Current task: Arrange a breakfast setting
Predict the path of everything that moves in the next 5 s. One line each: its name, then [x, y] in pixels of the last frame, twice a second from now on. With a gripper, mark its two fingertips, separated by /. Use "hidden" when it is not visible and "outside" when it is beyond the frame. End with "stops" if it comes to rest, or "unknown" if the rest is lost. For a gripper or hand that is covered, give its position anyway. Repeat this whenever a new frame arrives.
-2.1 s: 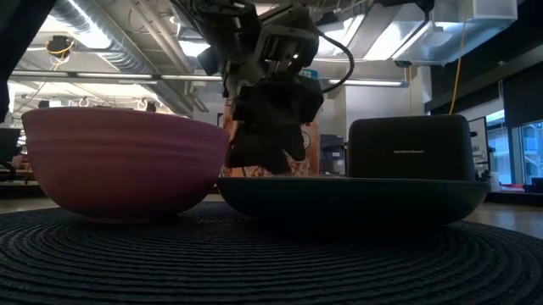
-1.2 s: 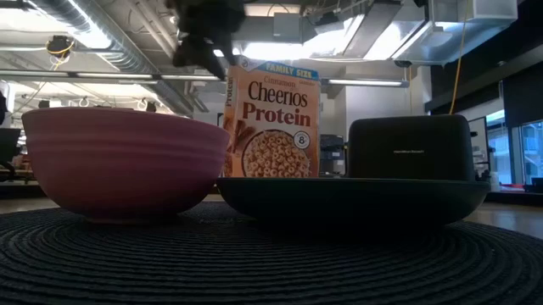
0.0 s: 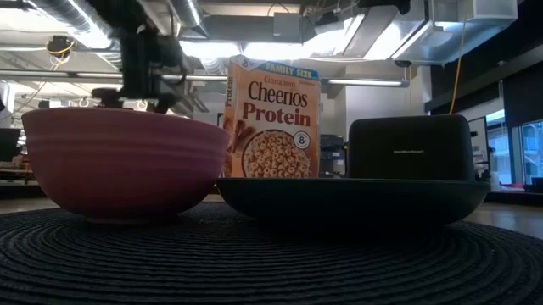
robot's left gripper: [126, 129]/[159, 131] [119, 158]/[154, 161] [116, 162]/[153, 163] [138, 129]/[165, 131] [162, 130]/[163, 131] [156, 153]/[153, 152] [139, 160]/[136, 160] [133, 164]/[128, 167] [138, 163]/[133, 168] [138, 166]/[131, 173] [125, 173]/[119, 181]
robot's right gripper: outside/[357, 7] [353, 7]/[357, 19] [352, 18]/[356, 29] [353, 23]/[357, 34] [353, 23]/[358, 35] [361, 33]/[367, 43] stops

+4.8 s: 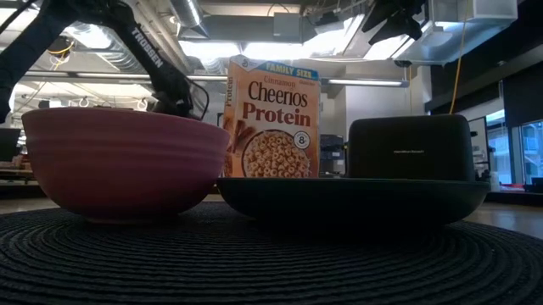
red apple: hidden hidden hidden [132, 81] [136, 56] [145, 13] hidden hidden hidden hidden hidden
robot's left gripper: [126, 171]/[120, 179] [121, 171]/[118, 179] [124, 140]/[127, 148] [118, 98]/[134, 99] [123, 67]/[147, 56] [130, 23]/outside outside outside outside outside outside
robot's right gripper: [363, 33]/[369, 44] [362, 32]/[368, 43] [359, 27]/[364, 39] [352, 14]/[356, 28] outside/[345, 14] outside outside outside outside outside outside

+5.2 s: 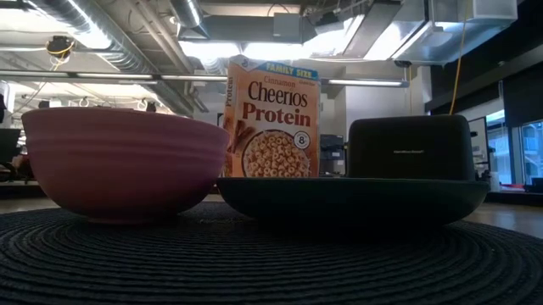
red apple: hidden hidden hidden hidden hidden hidden hidden hidden hidden [389, 108] [391, 144]
robot's left gripper: outside outside outside outside outside outside outside outside outside [384, 44]/[384, 44] [389, 99]/[389, 99]

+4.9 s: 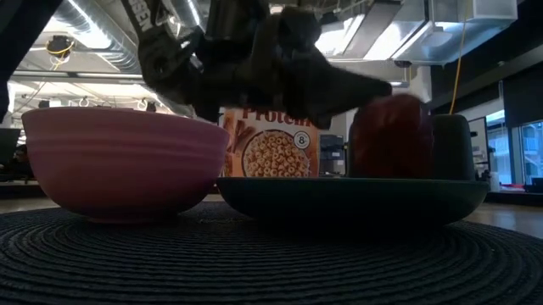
red apple: [392, 140] [388, 158] stops
teal cup: hidden hidden hidden hidden hidden hidden hidden hidden hidden [420, 70] [360, 55]
robot's left gripper: [388, 84]/[388, 84] [389, 115]/[389, 113] [388, 100]/[390, 90] [356, 21]/outside outside outside outside outside outside outside [279, 34]/[284, 1]
robot's right gripper: outside outside outside outside/[465, 21] outside outside outside outside outside [392, 61]/[392, 61] [318, 28]/[318, 28]

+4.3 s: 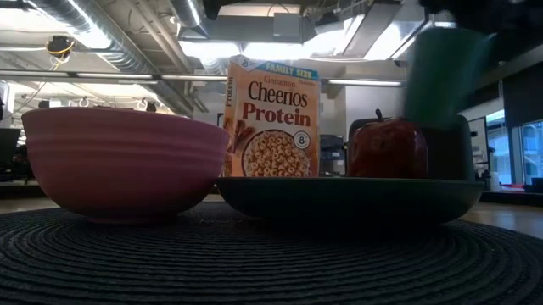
teal cup: [445, 76] [384, 61] [324, 47] [276, 35] [279, 35] [272, 49] [252, 101] [243, 142] [243, 156] [243, 158] [245, 161]
robot's left gripper: outside [275, 15]/outside [283, 28]/outside [297, 42]/[302, 7] [299, 36]/[304, 6] [296, 45]/[302, 19] [258, 89]/[261, 70] [262, 137]/[266, 125] [261, 147]/[265, 138] [261, 151]/[265, 142] [261, 149]/[265, 137]
robot's right gripper: [452, 65]/[452, 65] [330, 38]/[330, 38] [308, 39]/[308, 39] [301, 36]/[301, 36] [302, 38]/[303, 40] [300, 23]/[311, 40] [302, 31]/[315, 46] [305, 42]/[318, 54] [308, 52]/[321, 62] stops

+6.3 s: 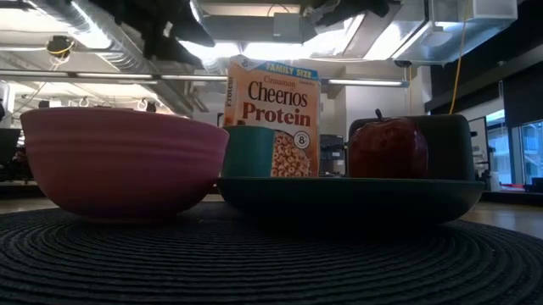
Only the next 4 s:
robot's left gripper: [203, 62]/[216, 46] [165, 57]/[178, 40] outside outside outside outside outside outside outside
robot's right gripper: [315, 11]/[326, 25] outside/[337, 10] outside/[351, 11] outside/[345, 9] outside/[338, 10] outside/[338, 5] outside outside outside

